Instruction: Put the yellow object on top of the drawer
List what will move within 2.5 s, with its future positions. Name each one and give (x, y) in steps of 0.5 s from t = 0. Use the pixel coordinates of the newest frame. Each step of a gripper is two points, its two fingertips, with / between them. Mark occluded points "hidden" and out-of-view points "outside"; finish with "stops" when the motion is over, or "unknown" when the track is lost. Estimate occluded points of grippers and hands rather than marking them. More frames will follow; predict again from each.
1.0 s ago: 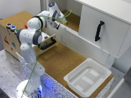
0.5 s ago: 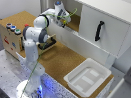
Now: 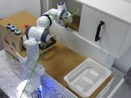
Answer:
gripper: (69, 22)/(63, 20) (67, 22)/(64, 20) (64, 21)/(61, 20) (53, 22)/(51, 21) (41, 24)/(39, 23) (35, 24)/(32, 24)

